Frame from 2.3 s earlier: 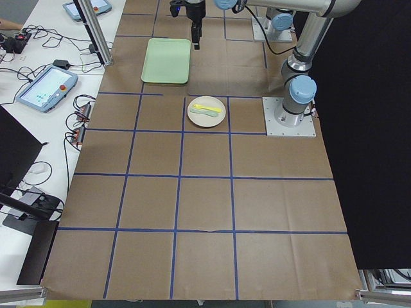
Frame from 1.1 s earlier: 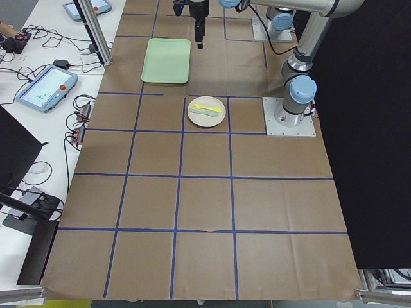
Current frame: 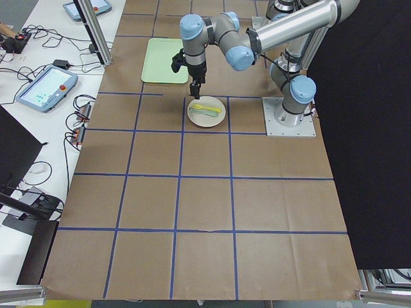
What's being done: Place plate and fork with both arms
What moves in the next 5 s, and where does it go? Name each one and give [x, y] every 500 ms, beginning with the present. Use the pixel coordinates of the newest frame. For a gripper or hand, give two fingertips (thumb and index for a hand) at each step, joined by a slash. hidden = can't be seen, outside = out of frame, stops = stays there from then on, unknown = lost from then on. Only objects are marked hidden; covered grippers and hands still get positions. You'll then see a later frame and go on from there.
round white plate: [206, 112] [206, 112] [206, 112] [206, 112] [206, 112] [206, 112] [206, 111] [203, 108] [201, 104] [193, 91] [183, 76]
yellow plastic fork: [207, 108] [207, 108] [207, 108] [207, 108] [207, 108] [207, 108] [207, 108] [204, 104] [201, 100] [193, 87] [183, 72]
pale green spoon: [204, 112] [204, 112] [204, 112] [204, 112] [204, 112] [204, 112] [204, 112] [202, 108] [199, 104] hidden hidden
robot's left gripper: [198, 99]/[203, 84] [197, 120]/[201, 104] [197, 130]/[200, 114] [198, 131]/[201, 116] [199, 131]/[202, 116] [199, 131]/[202, 117] [201, 128]/[202, 123] [201, 125]/[201, 124] [199, 119]/[199, 118] [195, 106]/[195, 105] [184, 88]/[184, 88]

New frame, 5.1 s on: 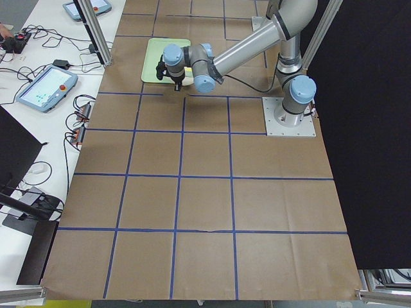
round white plate: [180, 73] [173, 67] [166, 62] stops
yellow plastic fork: [180, 69] hidden hidden hidden hidden [164, 58] stops
human hand: [9, 37]/[13, 37] [9, 37]/[13, 37] [8, 37]/[13, 37] [8, 37]/[12, 37] [7, 38]/[11, 37] [3, 40]/[7, 38] [2, 40]/[5, 39] [1, 40]/[4, 39] outside outside outside
robot's left gripper: [181, 86]/[181, 85] [167, 74]/[167, 74] [162, 72]/[162, 72] [162, 72]/[162, 71] [162, 73]/[163, 63] [169, 62]/[170, 48] [194, 48]/[195, 35] [210, 45]/[212, 32] [203, 52]/[204, 39] [200, 55]/[201, 42] [200, 53]/[201, 40]
robot's right gripper: outside outside outside outside outside outside outside outside [178, 13]/[179, 4] [166, 36]/[168, 26] [165, 50]/[167, 41]

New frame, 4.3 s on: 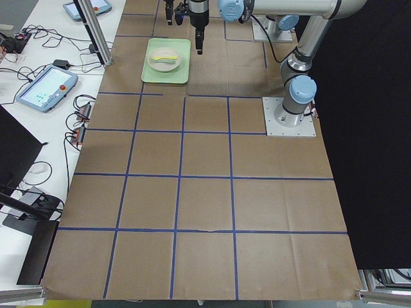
robot's right gripper: [170, 24]/[172, 15] [165, 45]/[167, 35] [165, 53]/[167, 44] [165, 55]/[166, 48] [165, 57]/[165, 52] [164, 59]/[165, 54] [165, 60]/[166, 55] [165, 60]/[166, 56] [165, 59]/[165, 57] [164, 58]/[164, 56] [163, 52]/[163, 50]

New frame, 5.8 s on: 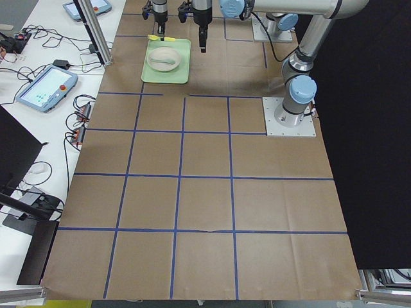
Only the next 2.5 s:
robot's right gripper: [162, 41]/[163, 39] [166, 40]/[166, 39] [167, 45]/[167, 43] [166, 45]/[166, 43] [164, 39]/[165, 32] [171, 18]/[172, 9]

